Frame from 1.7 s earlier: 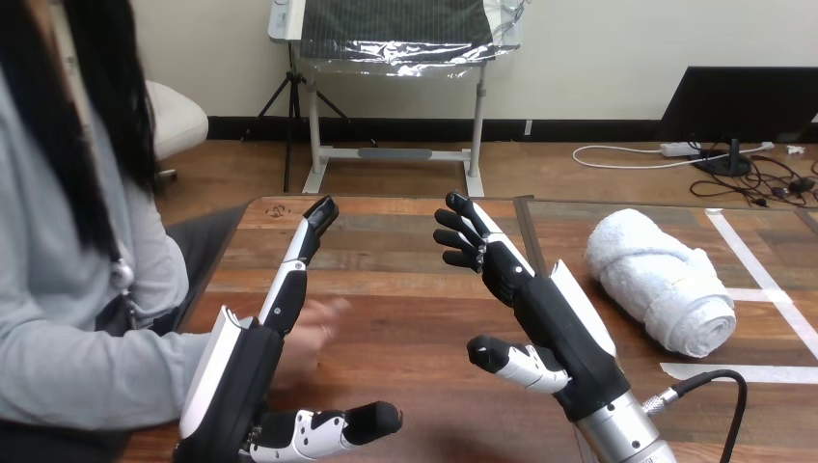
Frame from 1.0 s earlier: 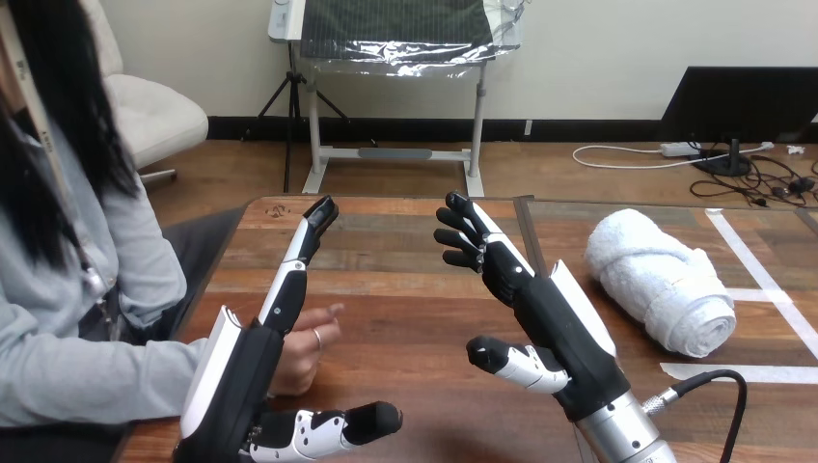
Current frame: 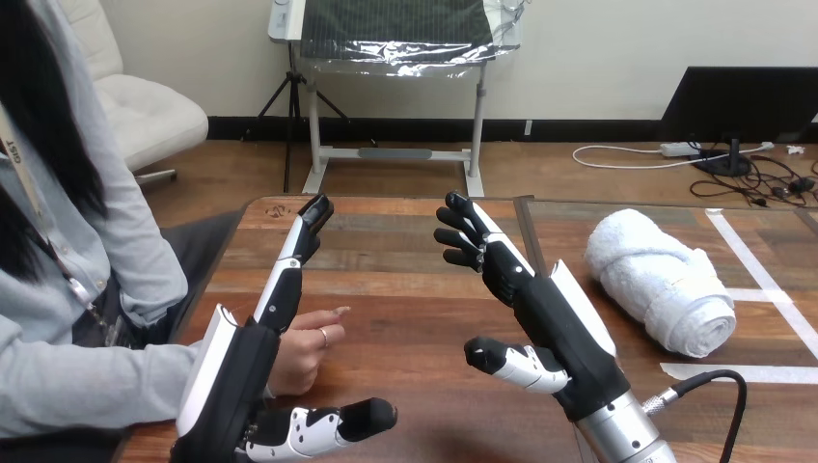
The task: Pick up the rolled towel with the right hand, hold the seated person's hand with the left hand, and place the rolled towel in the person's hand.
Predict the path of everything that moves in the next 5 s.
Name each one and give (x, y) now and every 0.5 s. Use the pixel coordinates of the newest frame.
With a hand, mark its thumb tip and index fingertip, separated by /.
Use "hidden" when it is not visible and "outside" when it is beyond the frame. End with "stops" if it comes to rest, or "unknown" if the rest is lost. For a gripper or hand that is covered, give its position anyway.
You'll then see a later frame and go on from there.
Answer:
left robot hand: (392, 413)/(326, 198) (392, 413)/(326, 198) (392, 412)/(327, 198) (393, 412)/(328, 198) (394, 411)/(329, 198) (395, 411)/(329, 198) (397, 412)/(330, 198) (399, 412)/(330, 197) (398, 415)/(329, 195) (392, 417)/(325, 194) (392, 431)/(320, 201)
right robot hand: (468, 349)/(450, 197) (479, 320)/(476, 175) (489, 291)/(502, 153) (509, 244)/(543, 112) (539, 173)/(601, 50) (563, 122)/(644, 11) (583, 95)/(675, 2) (596, 103)/(690, 18) (607, 129)/(698, 66) (605, 173)/(697, 114) (602, 202)/(688, 151)

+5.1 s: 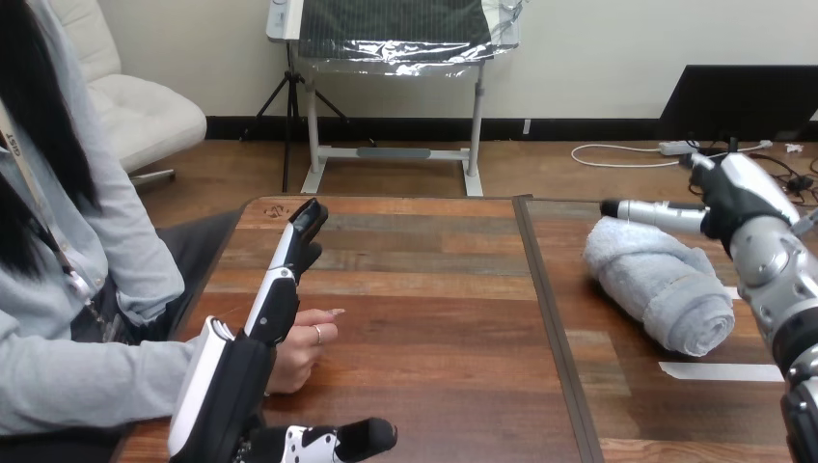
rolled white towel: (661, 281) (662, 283) (663, 284) (666, 287) (667, 290) (660, 292) (652, 293) (645, 294) (634, 293) (606, 288) (570, 280)
left robot hand: (392, 434)/(320, 202) (390, 444)/(317, 201) (387, 454)/(313, 202) (377, 461)/(301, 206) (357, 461)/(283, 204) (356, 461)/(282, 207) (360, 461)/(288, 210) (371, 461)/(305, 215) (383, 461)/(322, 223) (392, 461)/(331, 230) (396, 461)/(335, 237)
right robot hand: (602, 207)/(686, 159) (607, 256)/(690, 208) (612, 299)/(693, 252) (619, 311)/(696, 270) (623, 317)/(695, 276) (625, 332)/(686, 279) (628, 336)/(680, 277) (623, 335)/(675, 278) (613, 334)/(665, 277) (585, 330)/(635, 272) (548, 325)/(597, 265)

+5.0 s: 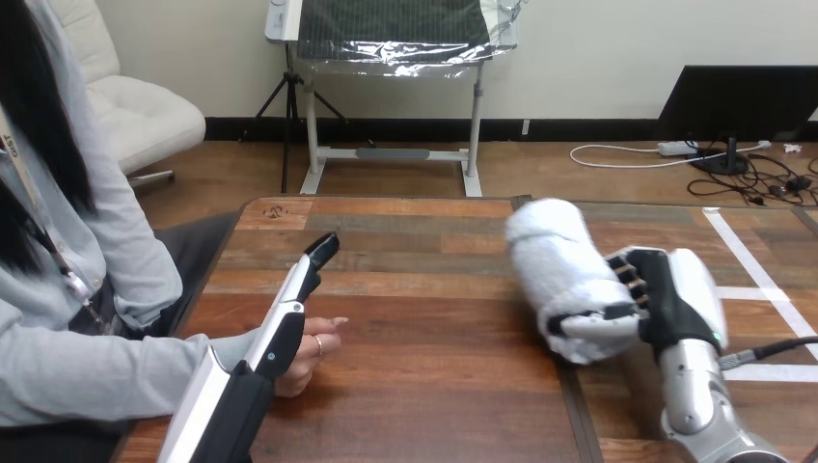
rolled white towel: (570, 280) (548, 262) (541, 240) (533, 228) (528, 227) (525, 230) (524, 233) (523, 235) (521, 233) (517, 220) (515, 206)
left robot hand: (396, 461)/(335, 237) (400, 461)/(337, 252) (387, 461)/(331, 264) (365, 461)/(318, 272) (328, 460)/(304, 281) (288, 435)/(286, 272) (262, 392)/(273, 238) (253, 351)/(271, 201) (244, 350)/(264, 210) (242, 376)/(263, 247) (236, 402)/(258, 281)
right robot hand: (548, 325)/(597, 265) (528, 312)/(576, 249) (520, 294)/(571, 228) (510, 285)/(564, 218) (505, 287)/(560, 218) (503, 291)/(559, 220) (502, 295)/(557, 223) (501, 298)/(556, 225) (499, 298)/(556, 223) (494, 290)/(554, 213) (492, 278)/(556, 201)
human hand: (348, 320)/(335, 345) (348, 318)/(336, 344) (348, 319)/(336, 345) (348, 321)/(337, 346) (349, 320)/(337, 346) (350, 320)/(338, 345) (352, 321)/(339, 346) (354, 323)/(340, 347) (359, 328)/(343, 350) (364, 332)/(345, 353) (368, 339)/(348, 358)

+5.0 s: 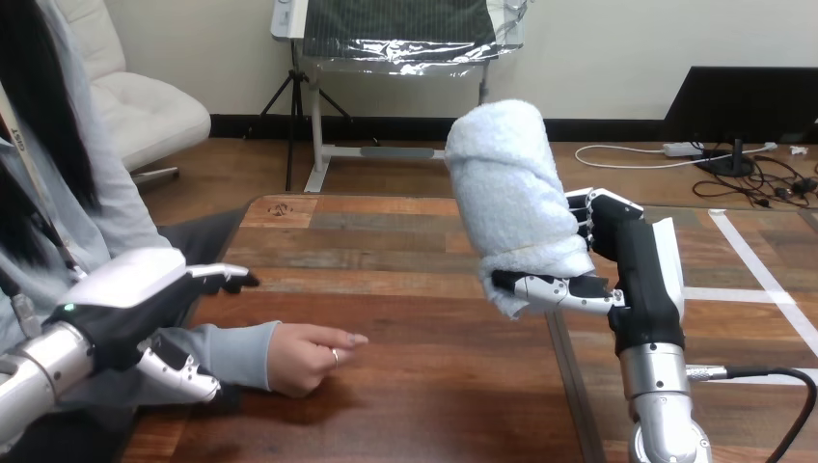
rolled white towel: (515, 206) (521, 205) (523, 208) (518, 213) (513, 215) (503, 224) (492, 234) (483, 241) (470, 250) (455, 262) (441, 276)
left robot hand: (236, 402)/(258, 281) (228, 416)/(247, 305) (227, 422)/(245, 322) (232, 421)/(253, 328) (237, 418)/(252, 328) (242, 414)/(250, 329) (246, 412)/(248, 331) (247, 411)/(248, 333) (251, 408)/(254, 329) (258, 404)/(263, 321) (278, 382)/(285, 294)
right robot hand: (492, 278)/(556, 201) (497, 279)/(561, 200) (498, 285)/(564, 203) (495, 289)/(560, 207) (490, 292)/(555, 208) (484, 301)/(545, 216) (475, 311)/(534, 224) (468, 318)/(523, 229) (458, 327)/(509, 237) (446, 338)/(493, 248) (435, 351)/(478, 259)
human hand: (368, 339)/(348, 358) (370, 350)/(350, 367) (371, 354)/(351, 371) (373, 358)/(353, 373) (379, 362)/(357, 377) (380, 357)/(359, 375) (378, 346)/(362, 370) (376, 336)/(373, 365) (375, 325)/(391, 358) (375, 310)/(412, 348) (376, 278)/(428, 295)

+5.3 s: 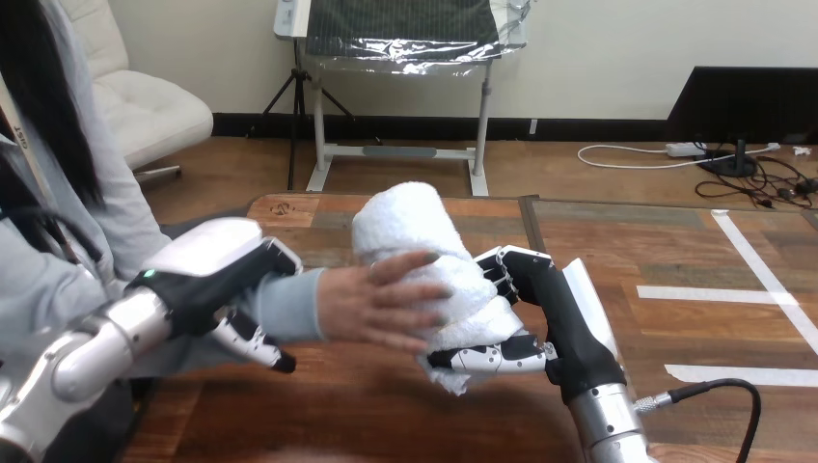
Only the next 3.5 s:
rolled white towel: (433, 284) (452, 269) (459, 284) (461, 294) (461, 295) (461, 293) (458, 287) (450, 289)
left robot hand: (293, 366)/(300, 275) (316, 349)/(321, 257) (323, 353)/(330, 261) (328, 356)/(335, 264) (329, 357)/(337, 264) (331, 353)/(343, 258) (345, 336)/(355, 243) (368, 320)/(386, 191)
right robot hand: (428, 359)/(469, 265) (438, 344)/(484, 253) (441, 358)/(490, 267) (442, 368)/(493, 278) (442, 370)/(493, 280) (441, 367)/(492, 279) (433, 371)/(488, 276) (421, 397)/(468, 275)
human hand: (377, 257)/(437, 256) (401, 235)/(473, 220) (410, 246)/(481, 237) (416, 253)/(489, 249) (417, 254)/(492, 250) (417, 252)/(489, 248) (423, 244)/(498, 252) (431, 248)/(501, 269)

